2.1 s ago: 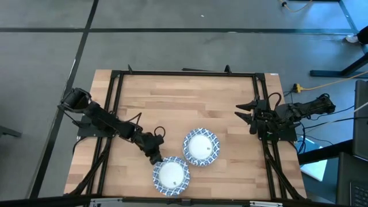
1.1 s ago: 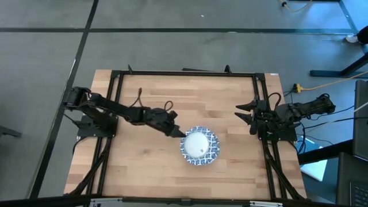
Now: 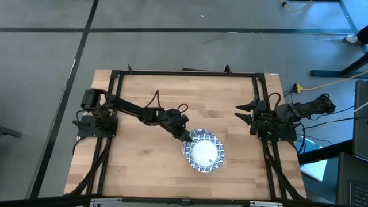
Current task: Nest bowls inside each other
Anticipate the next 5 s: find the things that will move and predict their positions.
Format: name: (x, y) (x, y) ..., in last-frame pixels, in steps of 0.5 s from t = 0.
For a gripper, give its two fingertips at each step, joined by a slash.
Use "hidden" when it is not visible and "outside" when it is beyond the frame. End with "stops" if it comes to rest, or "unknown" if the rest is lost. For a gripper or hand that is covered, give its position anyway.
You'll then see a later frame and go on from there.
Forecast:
robot's left gripper: (193, 141)/(193, 141) (192, 139)/(192, 139) (190, 141)/(190, 141) (190, 141)/(190, 141) (190, 140)/(190, 140) (190, 138)/(192, 140) (190, 120)/(192, 123) (179, 91)/(181, 97) (158, 93)/(161, 98) (144, 104)/(147, 108) (142, 105)/(146, 109)

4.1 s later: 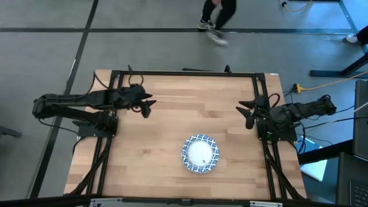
robot's left gripper: (153, 95)/(156, 100) (143, 104)/(146, 108) (143, 105)/(147, 109) (144, 107)/(148, 111) (144, 107)/(147, 110) (142, 103)/(146, 107) (141, 99)/(145, 103) (146, 104)/(149, 108) (145, 100)/(148, 104) stops
robot's right gripper: (236, 107)/(239, 102) (237, 112)/(239, 108) (237, 114)/(240, 110) (234, 117)/(237, 114) (231, 118)/(234, 115) (232, 118)/(235, 114) (232, 117)/(236, 114) (232, 116)/(235, 113) (230, 111)/(233, 107) (229, 106)/(233, 103) (228, 104)/(231, 100)

